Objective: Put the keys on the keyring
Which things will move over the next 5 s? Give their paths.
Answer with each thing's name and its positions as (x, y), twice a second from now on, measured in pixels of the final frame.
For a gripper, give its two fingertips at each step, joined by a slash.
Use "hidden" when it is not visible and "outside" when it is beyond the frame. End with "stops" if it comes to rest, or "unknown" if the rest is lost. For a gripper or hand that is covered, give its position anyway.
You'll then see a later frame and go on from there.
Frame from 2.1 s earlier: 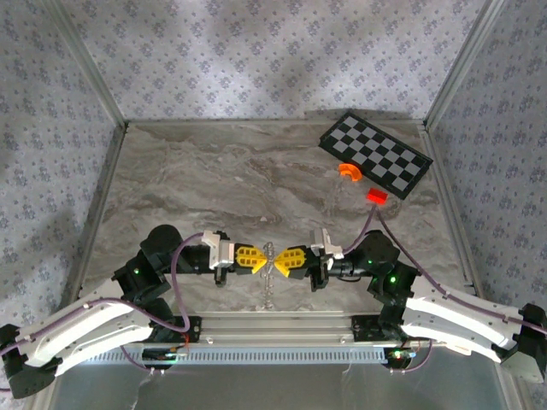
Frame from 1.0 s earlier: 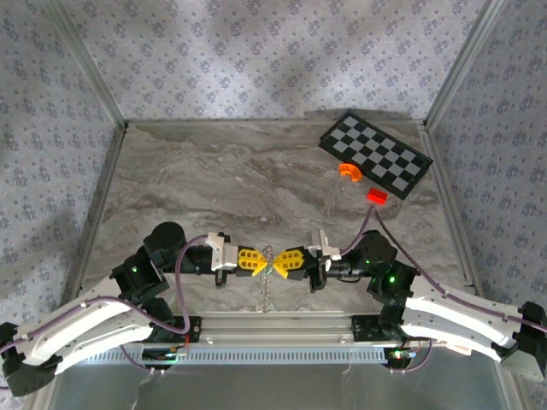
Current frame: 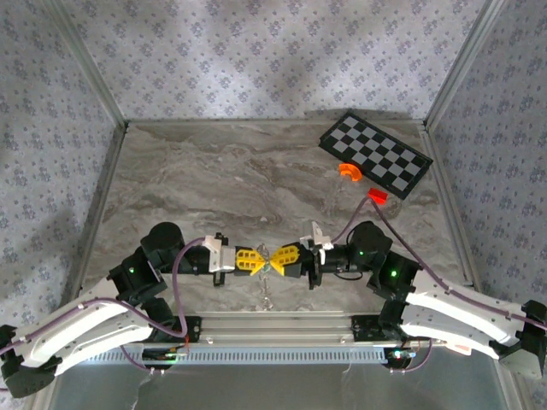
large metal keyring: (265, 277) (265, 276) (264, 276) (264, 275) (264, 270) (265, 264) (265, 264) (266, 266) (266, 267) (270, 266) (275, 260)
key with green tag: (267, 266) (266, 266) (266, 266) (266, 265) (267, 260) (266, 250) (266, 248) (266, 248) (267, 249) hidden hidden
robot's left gripper: (266, 261)/(266, 261) (264, 260)/(264, 260) (264, 260)/(264, 260) (263, 260)/(263, 260) (263, 253)/(263, 253) (260, 243)/(260, 243) (259, 246)/(259, 246) (261, 247)/(261, 247) (263, 247)/(263, 247) (264, 246)/(264, 246) (255, 236)/(259, 249)
robot's right gripper: (270, 262)/(270, 262) (268, 260)/(268, 260) (268, 262)/(268, 255) (269, 263)/(271, 247) (273, 266)/(276, 242) (277, 261)/(279, 242) (271, 257)/(272, 243) (267, 255)/(268, 243) (266, 253)/(266, 245) (267, 249)/(267, 249) (279, 245)/(279, 245)

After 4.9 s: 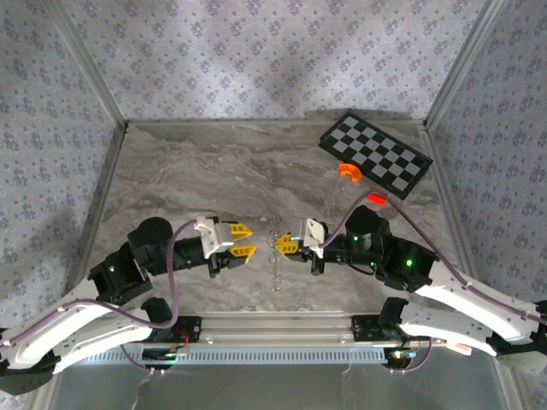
robot's left gripper: (253, 233)/(257, 245) (260, 242)/(263, 255) (269, 237)/(271, 247) (275, 243)/(275, 243) (276, 241)/(276, 242) (276, 242)/(276, 242) (275, 241)/(275, 241) (275, 242)/(275, 242) (275, 242)/(275, 242) (274, 241)/(274, 241) (267, 230)/(270, 238)
robot's right gripper: (277, 246)/(277, 246) (279, 245)/(279, 245) (279, 247)/(279, 247) (279, 246)/(279, 246) (280, 246)/(281, 238) (279, 247)/(281, 236) (278, 246)/(279, 240) (280, 246)/(283, 235) (280, 245)/(281, 238) stops

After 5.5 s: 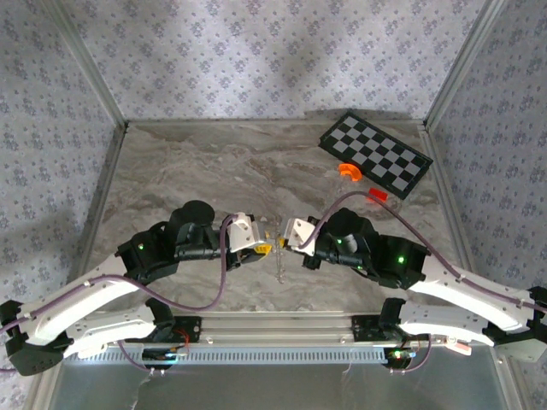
large metal keyring: (279, 255) (277, 255) (274, 255) (276, 258) (277, 260) (279, 262) stops
robot's left gripper: (267, 236)/(269, 245) (272, 232)/(274, 240) (275, 237)/(275, 237) (274, 238)/(274, 238) (275, 242)/(275, 242) (276, 244)/(276, 244) stops
robot's right gripper: (280, 238)/(280, 237) (281, 240)/(281, 239) (281, 239)/(281, 238) (283, 246)/(287, 231) (283, 244)/(286, 235) (279, 244)/(280, 243) (279, 247)/(280, 244) (292, 249)/(296, 236) (280, 254)/(282, 242) stops

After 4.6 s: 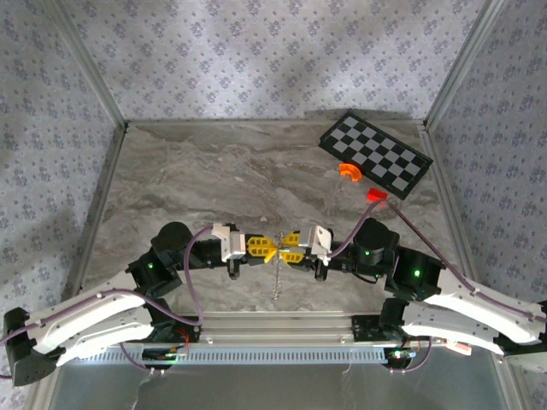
large metal keyring: (279, 266) (279, 265) (279, 263) (280, 259) (280, 256) (280, 252) (279, 252) (278, 254) (279, 254) (279, 255) (280, 258)
robot's left gripper: (277, 247)/(277, 247) (277, 247)/(277, 247) (277, 246)/(277, 246) (271, 238)/(273, 247) (261, 236)/(264, 249) (263, 229)/(267, 241) (268, 230)/(272, 241) (275, 230)/(277, 238) (276, 235)/(277, 236) (278, 236)/(278, 236) (277, 241)/(277, 241)
robot's right gripper: (280, 253)/(282, 244) (282, 251)/(284, 241) (281, 248)/(281, 247) (282, 244)/(282, 244) (284, 239)/(284, 239) (287, 237)/(287, 237) (284, 237)/(284, 237) (283, 239)/(283, 239) (282, 238)/(282, 238) (281, 239)/(283, 234) (286, 245)/(288, 238)

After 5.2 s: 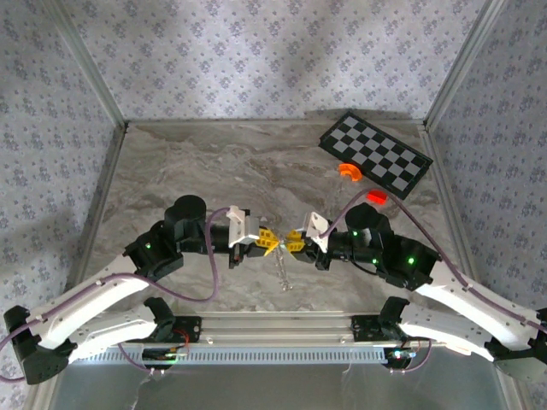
robot's right gripper: (285, 245)/(287, 239) (285, 245)/(285, 245) (279, 249)/(280, 248) (289, 252)/(292, 239) (285, 248)/(288, 236) (282, 244)/(283, 242) (282, 243)/(282, 243) (282, 243)/(282, 242) (280, 246)/(280, 245) (281, 245)/(281, 243) (286, 252)/(288, 240)

